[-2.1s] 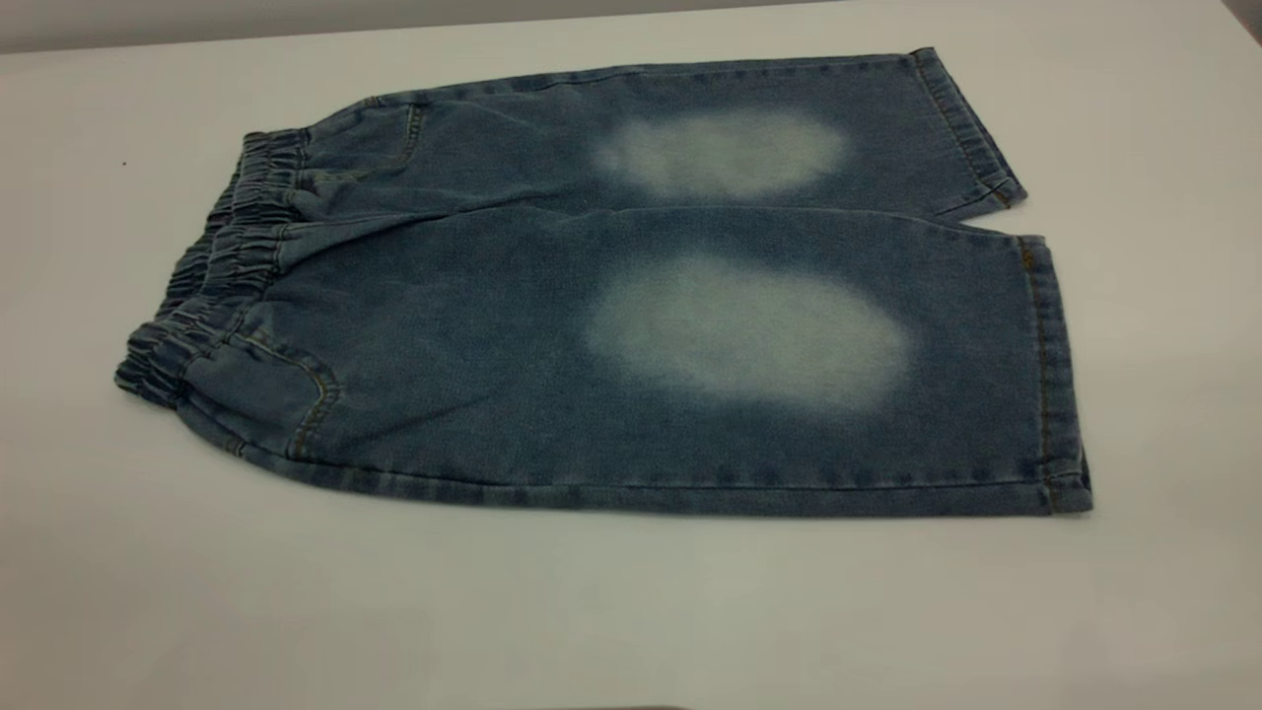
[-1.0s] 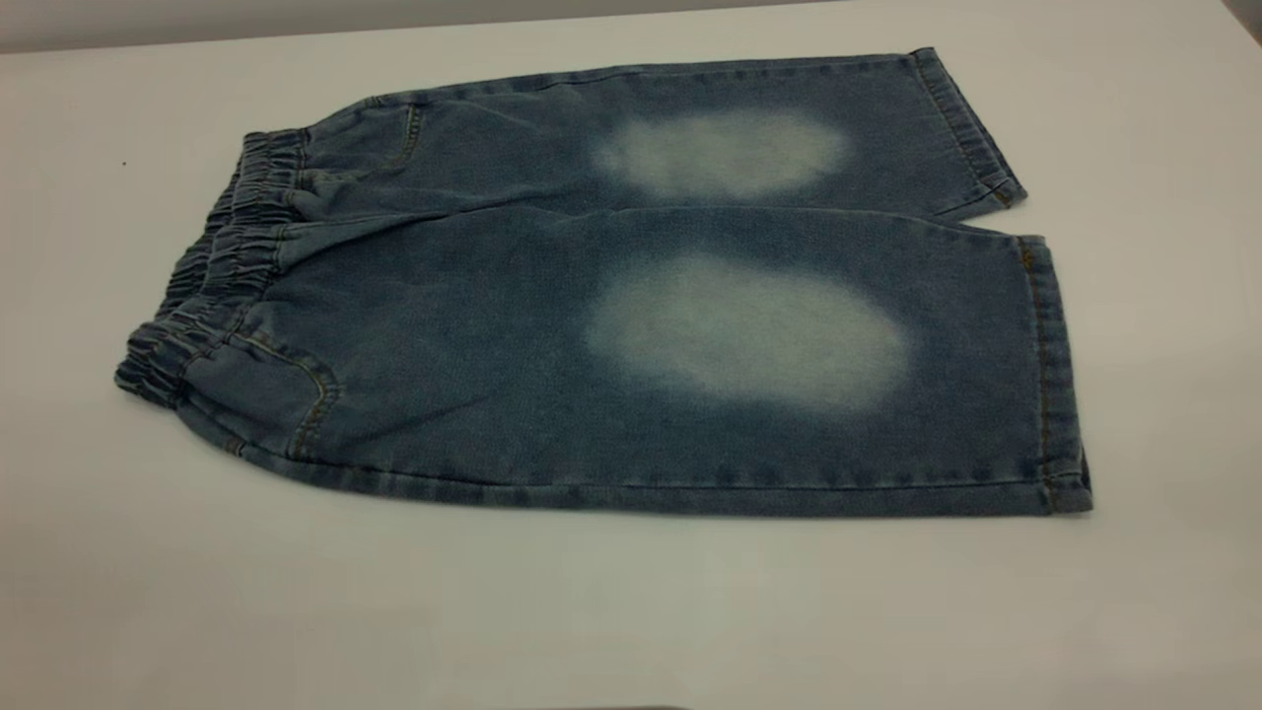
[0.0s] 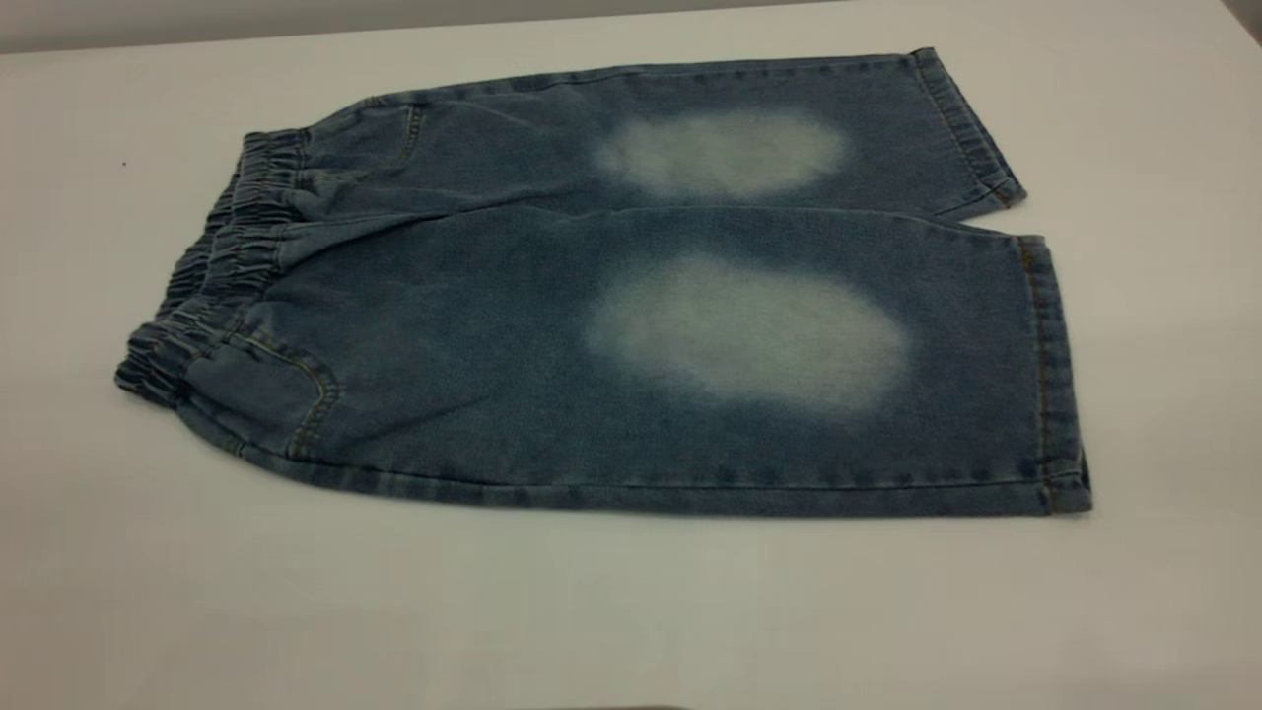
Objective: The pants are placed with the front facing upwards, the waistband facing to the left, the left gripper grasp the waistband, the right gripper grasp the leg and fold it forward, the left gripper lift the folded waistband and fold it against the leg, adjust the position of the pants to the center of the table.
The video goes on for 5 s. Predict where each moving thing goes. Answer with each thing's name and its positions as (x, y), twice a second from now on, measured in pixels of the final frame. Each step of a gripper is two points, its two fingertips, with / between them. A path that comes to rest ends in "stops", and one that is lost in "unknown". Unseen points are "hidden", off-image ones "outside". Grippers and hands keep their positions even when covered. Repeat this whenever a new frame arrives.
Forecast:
blue denim pants: (621, 286) (621, 286) (621, 286) (621, 286) (621, 286) (620, 287) (617, 288) (604, 291) (578, 294) stops
robot's left gripper: outside outside outside (15, 300)/(101, 276) (74, 314)/(152, 293) (102, 355)/(177, 334) (145, 330)/(153, 327) (90, 233)/(97, 231) (51, 171)/(58, 169) stops
robot's right gripper: outside outside outside outside outside outside outside outside (1240, 192)/outside (1028, 392)/(1113, 357) (952, 483)/(1030, 437)

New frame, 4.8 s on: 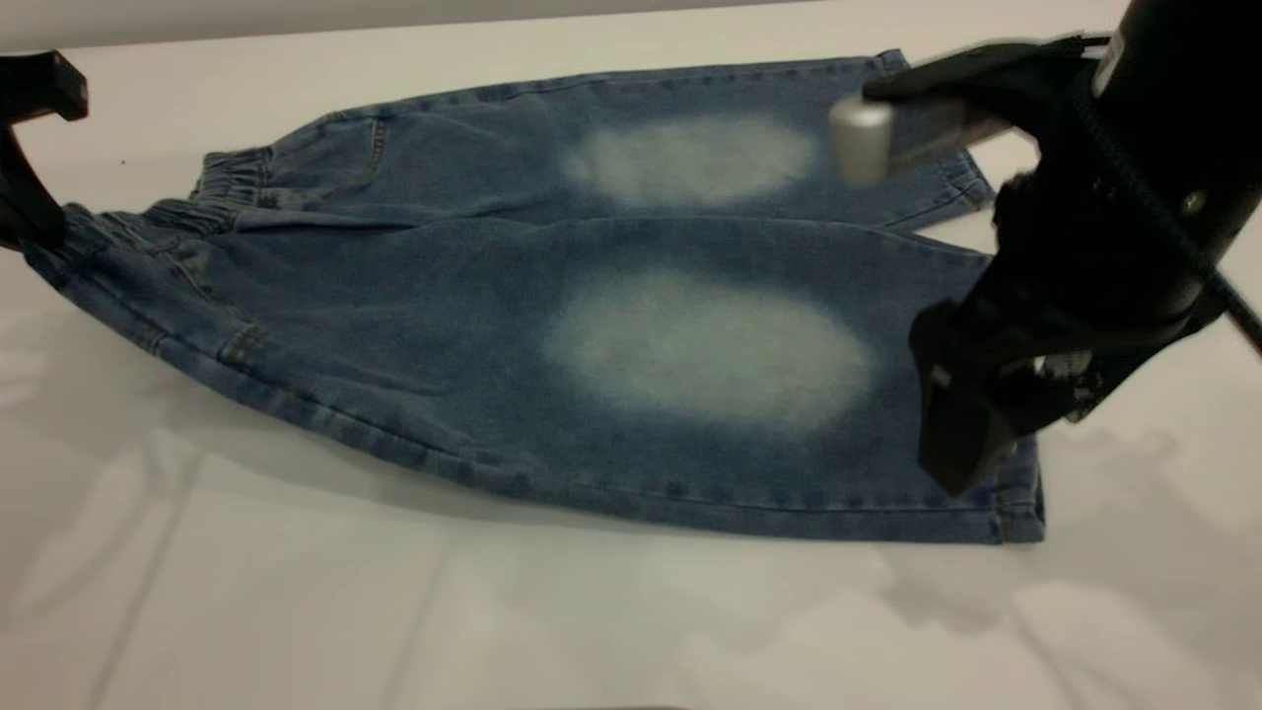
blue denim pants: (578, 294) (577, 294) (573, 292) (565, 290) (556, 277) (550, 247) (545, 215) (539, 182) (508, 148) (506, 143) (511, 156)
robot's left gripper: (51, 172)/(58, 170) (51, 172)/(58, 170) (50, 164)/(58, 162) (48, 133)/(55, 131) (49, 118)/(56, 116) (55, 22)/(62, 20) outside outside outside outside outside
robot's right gripper: (957, 453)/(1036, 408) (944, 525)/(1020, 480) (954, 534)/(1012, 501) (975, 520)/(980, 518) (953, 384)/(957, 382) (965, 119)/(970, 117) (932, 24)/(937, 23) outside outside outside (880, 44)/(953, 39)

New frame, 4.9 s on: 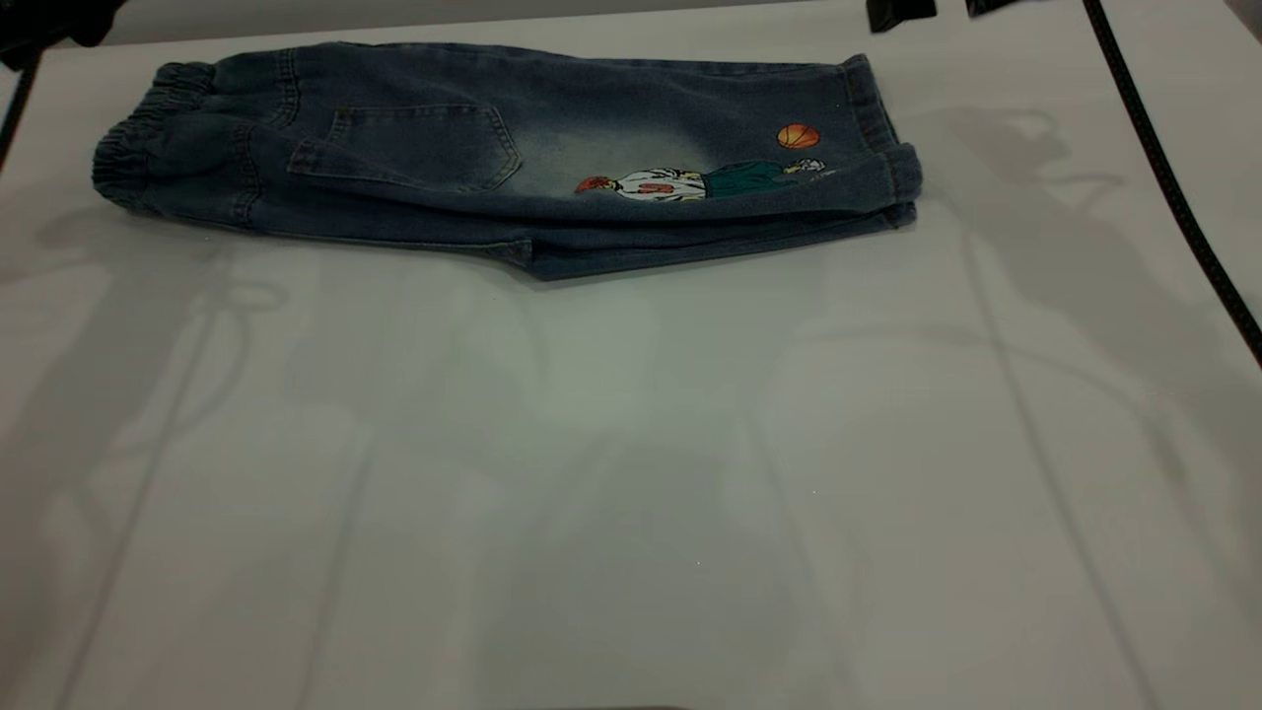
blue denim pants: (511, 156) (511, 156) (511, 156) (511, 156) (511, 156) (514, 155) (534, 152) (551, 145) (555, 147) (557, 155) (567, 164)
robot's left gripper: outside (124, 6)/outside outside outside (56, 64)/(116, 59) (126, 100)/(178, 89) (189, 113)/(227, 97) (215, 82)/(218, 81) outside outside outside
robot's right gripper: (891, 19)/(958, 10) (783, 17)/(856, 12) outside outside (594, 38)/(667, 31) (596, 50)/(669, 43) (580, 32)/(653, 26) (581, 149)/(645, 137) (528, 211)/(591, 196) (442, 9)/(512, 14) outside

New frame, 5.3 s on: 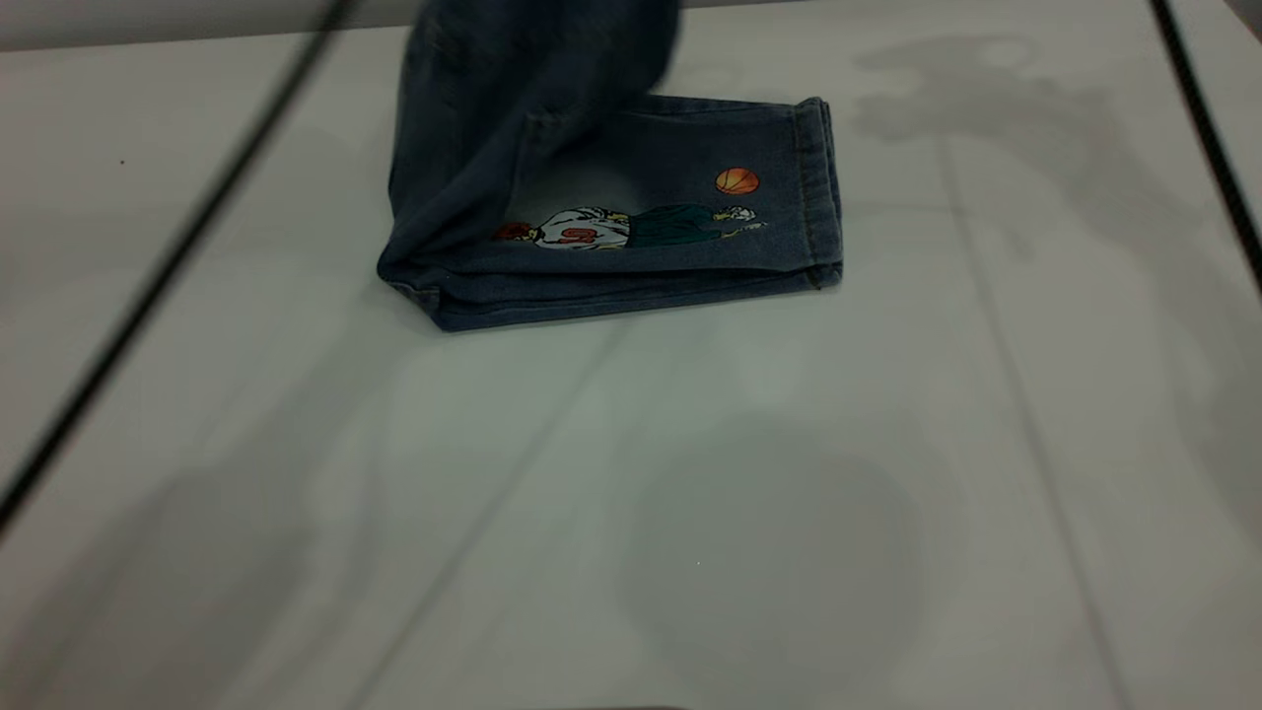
blue denim pants: (588, 168) (617, 179) stops
robot's left gripper: outside outside outside/(713, 14) (638, 158)/(659, 212) (615, 176)/(671, 214) (627, 135)/(696, 158) outside outside outside outside outside

